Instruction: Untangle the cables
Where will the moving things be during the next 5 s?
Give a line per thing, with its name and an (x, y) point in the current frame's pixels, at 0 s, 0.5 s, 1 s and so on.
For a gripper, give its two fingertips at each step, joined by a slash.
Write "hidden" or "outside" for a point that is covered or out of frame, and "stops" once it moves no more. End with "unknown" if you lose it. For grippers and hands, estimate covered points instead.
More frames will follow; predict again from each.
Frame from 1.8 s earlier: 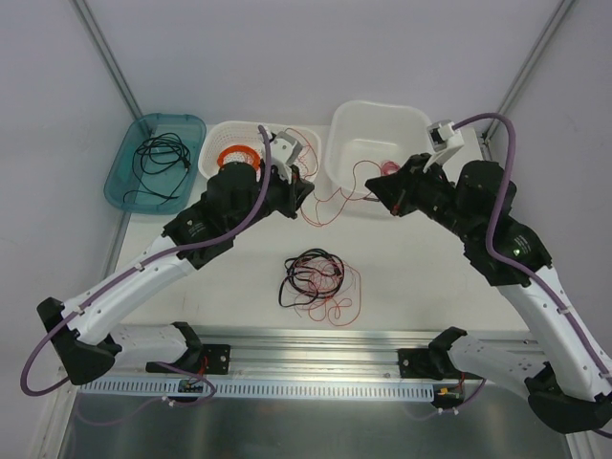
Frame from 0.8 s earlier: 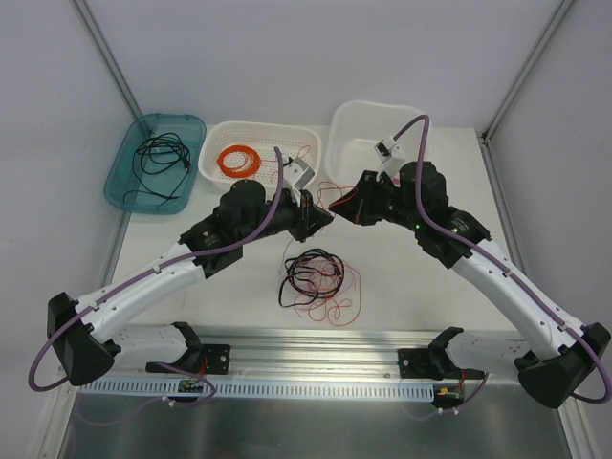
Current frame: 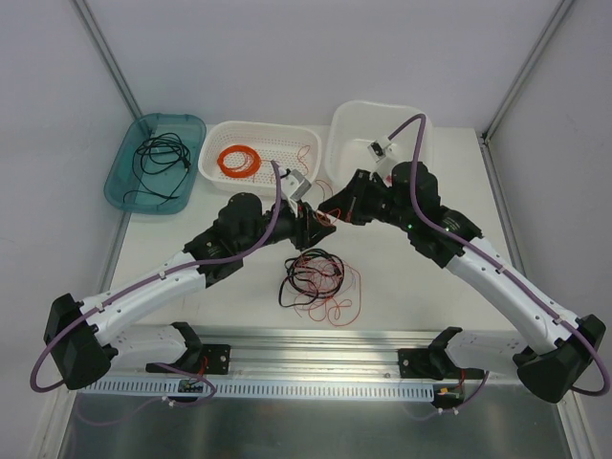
thin orange wire: (311, 196) (312, 196) (302, 188) (290, 146) (291, 152) (289, 165) stops
thin orange wire: (329, 295) (329, 295) (329, 295) (329, 295) (329, 295) (329, 295) (329, 295) (329, 295) (329, 295) (332, 291) (358, 260)
robot's left gripper: (331, 220)/(336, 226) (334, 219)/(334, 219) (313, 199)/(313, 200) (294, 115)/(294, 115) (294, 120)/(294, 120) (277, 144)/(304, 148) (266, 173)/(297, 179) (288, 264)/(316, 270) (293, 273)/(324, 277) (290, 275)/(321, 278) (287, 276)/(318, 278)
robot's right gripper: (320, 206)/(320, 206) (320, 204)/(321, 205) (341, 207)/(367, 208) (380, 231)/(413, 230) (382, 248)/(416, 245) (378, 251)/(411, 248) (372, 258)/(405, 255) (354, 287)/(377, 289) (340, 300)/(360, 305) (358, 298)/(358, 298) (418, 209)/(418, 209)

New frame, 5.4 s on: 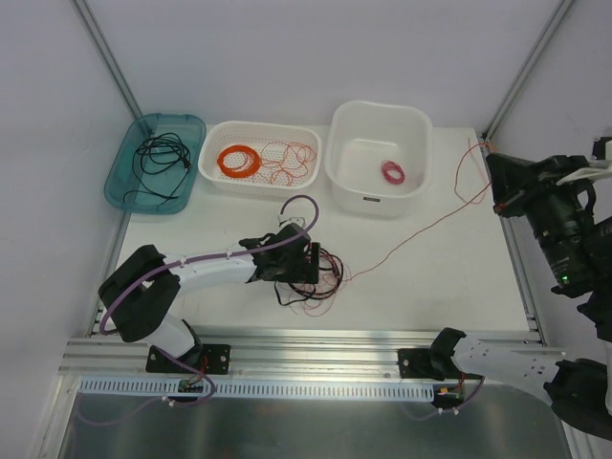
thin orange wire: (409, 226) (387, 231) (367, 238) (356, 246) (350, 251) (344, 252) (336, 204) (306, 110) (276, 127) (279, 128) (281, 134)
coiled black cable: (311, 277) (311, 278) (312, 279) (312, 279) (312, 279) (312, 279) (312, 276) (311, 264) stops
thin pink wire: (319, 287) (319, 287) (319, 287) (319, 287) (319, 287) (319, 287) (320, 282) (323, 265) (326, 259) stops
thin pink wire: (320, 286) (320, 286) (320, 286) (320, 286) (320, 286) (320, 286) (321, 282) (322, 267) stops
thin pink wire: (317, 289) (317, 289) (317, 289) (317, 289) (317, 289) (317, 289) (317, 285) (320, 273) stops
robot's left gripper: (287, 276)/(318, 278) (285, 275)/(316, 277) (305, 245)/(331, 264) (346, 235)/(364, 266) (357, 242)/(365, 255) (359, 234)/(360, 234) (345, 132)/(345, 133) (299, 29)/(300, 30) (269, 25)/(270, 25) (268, 47)/(269, 47) (270, 59)/(271, 59)
robot's right gripper: (492, 152)/(492, 152) (483, 143)/(483, 143) (410, 179)/(410, 179) (385, 196)/(385, 196) (378, 204)/(378, 204) (367, 219)/(393, 215) (385, 245)/(416, 241) (372, 255)/(402, 251) (363, 259)/(391, 255) stops

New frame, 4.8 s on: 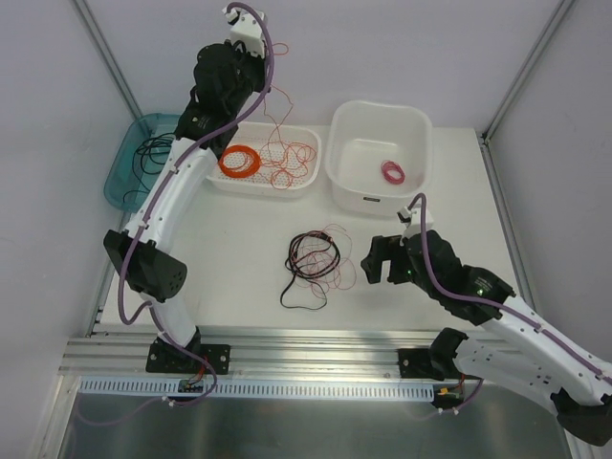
thin orange wire: (280, 129) (283, 141) (288, 158) (290, 164) stops
thin pink wire: (326, 259) (326, 259) (326, 259) (326, 259) (326, 259) (326, 259) (328, 257) (330, 254) (340, 237) (358, 201) (396, 168)
robot's left gripper: (268, 56)/(268, 56) (281, 77)/(281, 77) (285, 142)/(285, 142) (273, 162)/(292, 162) (261, 169)/(289, 168) (271, 271)/(298, 272) (266, 277)/(293, 274) (263, 280)/(289, 278) (261, 281)/(289, 278) (262, 280)/(289, 278) (263, 270)/(290, 272)
robot's right gripper: (363, 262)/(395, 256) (360, 265)/(393, 257) (359, 266)/(393, 258) (363, 264)/(397, 257) (364, 266)/(397, 260) (353, 266)/(375, 264) (347, 272)/(361, 271) (354, 269)/(354, 269) (368, 211)/(368, 211) (396, 168)/(396, 168) (453, 106)/(453, 106)

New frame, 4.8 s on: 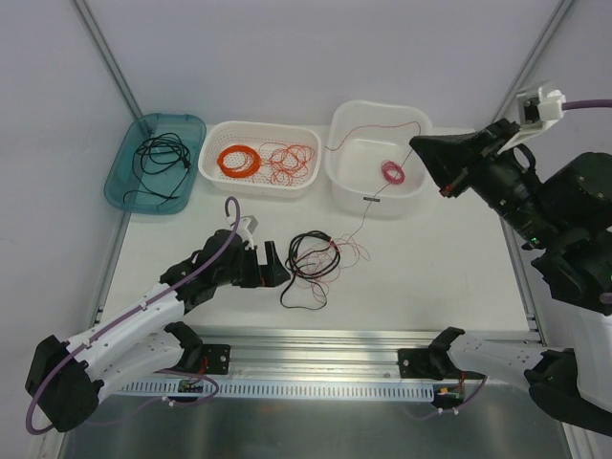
thin pink wire: (369, 180) (438, 150) (408, 228) (402, 264) (403, 274) (404, 275) (404, 275) (405, 279) (408, 291) (409, 268) (392, 212)
robot's left gripper: (262, 275)/(289, 275) (263, 269)/(290, 271) (263, 269)/(290, 272) (263, 270)/(290, 273) (262, 269)/(290, 272) (262, 271)/(289, 274) (262, 272)/(289, 275) (262, 273)/(289, 276) (263, 265)/(291, 269) (246, 235)/(276, 240) (229, 236)/(260, 244)
robot's right gripper: (416, 136)/(416, 136) (511, 73)/(511, 73) (427, 212)/(427, 212) (428, 279)/(433, 281) (400, 266)/(423, 272) (384, 264)/(412, 267) (382, 271)/(405, 270) (388, 274)/(399, 274) (387, 284)/(387, 284) (395, 236)/(395, 236) (405, 135)/(405, 135)

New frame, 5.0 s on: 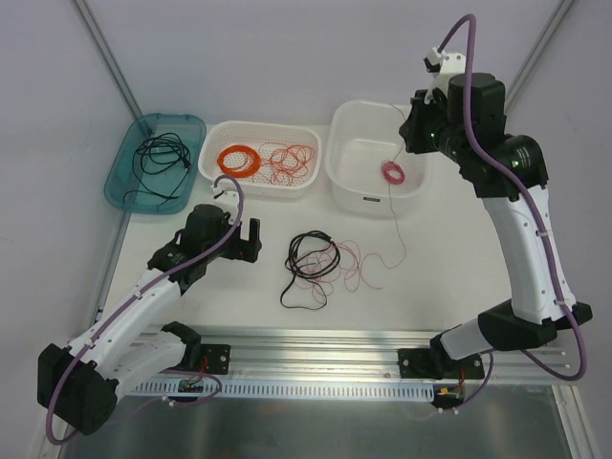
thin pink wire: (391, 208) (389, 158) (380, 181) (374, 197) (374, 197) (370, 203) (376, 185) (379, 161) (377, 174) stops
robot's right gripper: (404, 129)/(404, 129) (413, 76)/(414, 76) (385, 142)/(413, 143) (390, 199)/(423, 198) (372, 212)/(393, 210) (378, 212)/(378, 212) (393, 156)/(393, 156) (396, 127)/(396, 127) (382, 155)/(414, 156) (359, 216)/(389, 205) (347, 252)/(370, 238)

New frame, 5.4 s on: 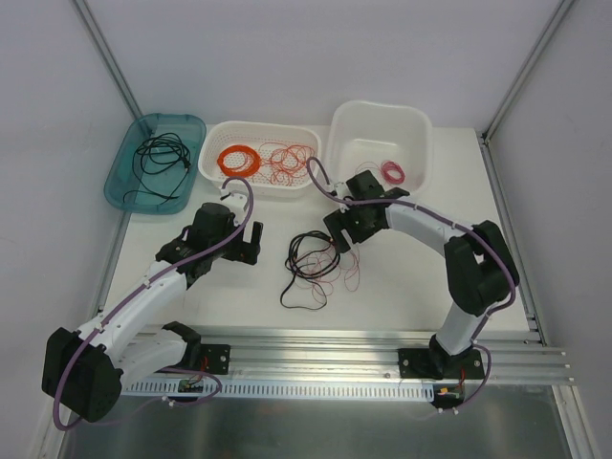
thin pink wire: (333, 265) (331, 264) (341, 233) (365, 197) (399, 188) (434, 178) (427, 151) (405, 148) (383, 208) stops
robot's right gripper: (338, 251)/(359, 237) (343, 248)/(343, 247) (352, 215)/(352, 215) (395, 154)/(395, 154) (469, 97)/(469, 97) (482, 110)/(482, 110) (461, 118)/(461, 118) (442, 78)/(442, 78) (407, 136)/(422, 136) (394, 176)/(421, 176) (356, 229)/(376, 227)

